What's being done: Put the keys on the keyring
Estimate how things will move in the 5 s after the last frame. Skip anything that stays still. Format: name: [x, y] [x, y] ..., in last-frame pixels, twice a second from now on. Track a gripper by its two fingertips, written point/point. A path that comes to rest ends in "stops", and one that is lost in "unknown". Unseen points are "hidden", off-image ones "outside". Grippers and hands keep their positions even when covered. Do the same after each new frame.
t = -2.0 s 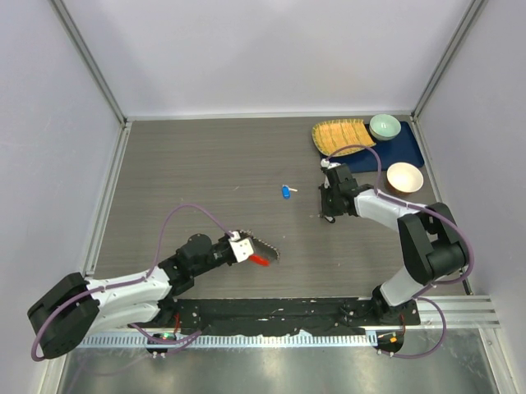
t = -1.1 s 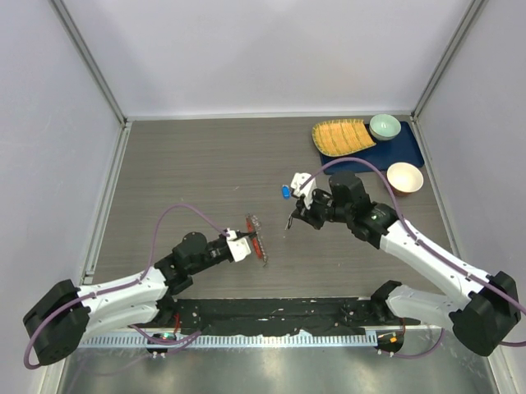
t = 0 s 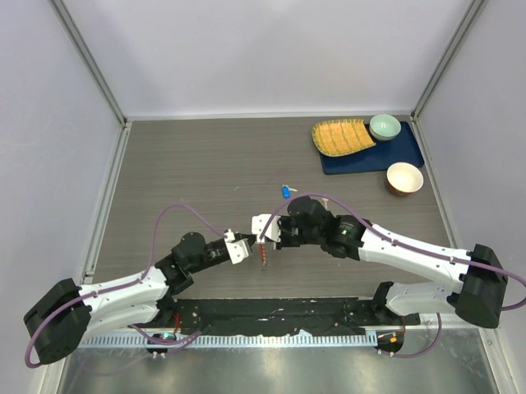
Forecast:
robot's left gripper: [261, 235]/[261, 235] [262, 235]/[262, 235] [262, 236]/[262, 236] [262, 236]/[262, 236] [262, 238]/[262, 238] [262, 241]/[262, 241] [261, 241]/[261, 241] [261, 241]/[261, 241] [259, 243]/[259, 243] stops
robot's right gripper: [272, 231]/[272, 231] [271, 234]/[271, 234] [271, 234]/[271, 234] [271, 234]/[271, 234] [271, 236]/[271, 236] [268, 241]/[268, 241] [268, 239]/[268, 239] [269, 237]/[269, 237] [269, 241]/[269, 241] stops

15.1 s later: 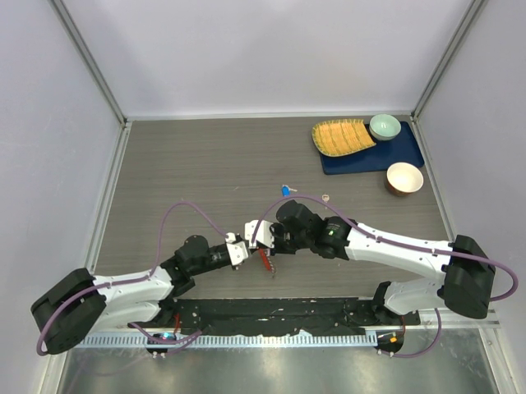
metal keyring holder with red handle: [264, 254] [264, 254] [265, 257] [265, 257] [265, 257] [265, 258] [266, 261] stops
key with black tag: [269, 251] [271, 253] [273, 254] [274, 254] [274, 254] [274, 255] [275, 257] [274, 261] stops

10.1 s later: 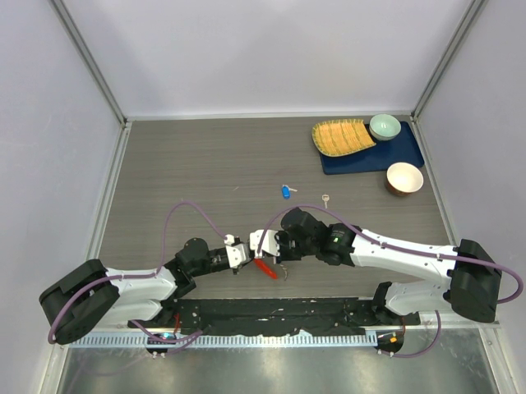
metal keyring holder with red handle: [267, 261] [267, 261] [267, 261] [267, 262] [267, 264] [268, 266] [268, 267] [267, 264] [266, 261] [266, 254] [265, 245]
key with black tag: [275, 259] [275, 258] [275, 258] [275, 259] [276, 261] [276, 263] [276, 264] [274, 263] [273, 261] [278, 252] [284, 238]
robot's left gripper: [266, 251]/[266, 251] [266, 251]/[266, 251] [266, 251]/[266, 251] [267, 252]/[267, 252] [267, 254]/[267, 254] [266, 255]/[266, 255] [266, 254]/[266, 254] [267, 253]/[267, 253] [266, 251]/[266, 251] [264, 246]/[264, 246] [277, 227]/[277, 227]
robot's right gripper: [274, 249]/[274, 249] [274, 248]/[274, 248] [274, 249]/[274, 249] [274, 250]/[274, 250] [274, 251]/[274, 251] [273, 253]/[273, 253] [272, 254]/[272, 254] [270, 253]/[270, 253] [272, 249]/[272, 249] [280, 246]/[280, 246] [291, 225]/[291, 225]

